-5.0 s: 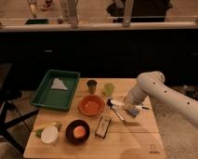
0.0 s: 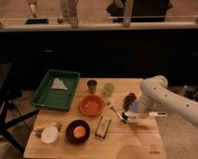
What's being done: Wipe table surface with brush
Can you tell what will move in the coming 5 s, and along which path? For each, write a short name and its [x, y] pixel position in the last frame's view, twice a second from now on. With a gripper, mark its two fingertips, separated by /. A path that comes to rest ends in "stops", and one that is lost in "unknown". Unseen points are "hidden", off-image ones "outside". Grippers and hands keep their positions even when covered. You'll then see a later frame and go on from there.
white dish brush with black bristles: [144, 115] [144, 116] [145, 117] [145, 118] [145, 120] [144, 122] [144, 125] [144, 129] [144, 133] [145, 128] [141, 127]
robot's right gripper: [140, 117]/[140, 116] [141, 118]/[140, 117] [142, 120]/[141, 119] [142, 121]/[142, 120] [142, 123]/[142, 122] [142, 124]/[141, 123] [142, 128]/[142, 127] [141, 133]/[141, 131] [141, 135]/[141, 134] [146, 131]/[146, 129] [139, 129]/[139, 128]

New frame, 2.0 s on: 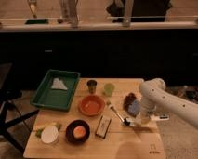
white dish brush with black bristles: [145, 120] [144, 122] [144, 125] [144, 129] [144, 133] [145, 128] [141, 127] [145, 132] [146, 132] [146, 129] [140, 132]
robot's right gripper: [142, 123]/[142, 122] [142, 124]/[141, 123] [142, 128]/[142, 127] [141, 133]/[141, 131] [141, 135]/[141, 134] [146, 131]/[146, 129] [139, 129]/[139, 128] [142, 136]/[141, 135] [149, 135]/[148, 134] [146, 131]/[145, 130] [138, 134]/[137, 133]

